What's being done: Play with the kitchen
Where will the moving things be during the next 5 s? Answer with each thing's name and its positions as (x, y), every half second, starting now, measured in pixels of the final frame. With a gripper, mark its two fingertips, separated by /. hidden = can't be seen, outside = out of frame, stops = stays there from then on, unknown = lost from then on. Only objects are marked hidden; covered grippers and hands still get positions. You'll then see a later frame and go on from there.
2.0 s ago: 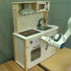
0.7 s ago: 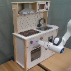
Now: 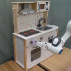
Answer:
gripper: (36, 42)/(39, 41) (34, 43)/(38, 41) (33, 44)/(37, 41) (30, 44)/(34, 42) (29, 43)/(33, 41) (31, 42)/(31, 42) stops

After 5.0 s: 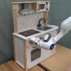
gripper: (31, 42)/(31, 42) (31, 42)/(31, 42) (29, 40)/(32, 44) (30, 45)/(33, 48) (31, 46)/(34, 49) (33, 46)/(35, 50) (35, 46)/(37, 50) (37, 46)/(38, 50) (38, 46)/(40, 50) (39, 44)/(40, 49) (40, 44)/(40, 49)

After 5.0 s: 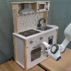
white oven door with window: (36, 54) (36, 54) (36, 54) (36, 54) (36, 54) (36, 55) (37, 56) (38, 57) (39, 57) stops
gripper: (40, 44)/(40, 49) (40, 43)/(40, 48) (39, 43)/(38, 48) (38, 43)/(38, 48) (38, 43)/(38, 48) (38, 46)/(38, 46) (40, 47)/(40, 47) (41, 48)/(41, 48) (42, 49)/(42, 49) (42, 49)/(42, 49) (42, 47)/(42, 52)

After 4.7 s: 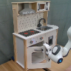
gripper: (42, 49)/(42, 50) (42, 47)/(42, 52) (41, 47)/(42, 53) (41, 47)/(42, 52) (39, 46)/(41, 51) (38, 44)/(40, 49) (37, 42)/(39, 47) (37, 40)/(40, 44) (36, 37)/(40, 41) (36, 33)/(40, 37) (37, 29)/(41, 33)

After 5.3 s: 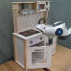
gripper: (38, 29)/(42, 33) (38, 30)/(44, 34) (39, 31)/(45, 34) (41, 31)/(47, 33) (43, 31)/(49, 33) (44, 34)/(51, 34) (45, 36)/(52, 36) (46, 37)/(53, 36) (46, 39)/(53, 38) (45, 41)/(51, 39) (43, 42)/(49, 41)

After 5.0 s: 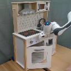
white oven door with window: (39, 58) (39, 58) (39, 58) (40, 59) (40, 59) (40, 59) (40, 59) (40, 59) (40, 60) (40, 61) (40, 61)
gripper: (43, 42)/(49, 41) (42, 44)/(47, 43) (41, 47)/(46, 46) (39, 46)/(44, 46) (38, 46)/(44, 46) (41, 46)/(41, 46) (42, 47)/(42, 47) (43, 49)/(43, 49) (44, 52)/(44, 52) (45, 53)/(45, 53) (45, 50)/(45, 50)

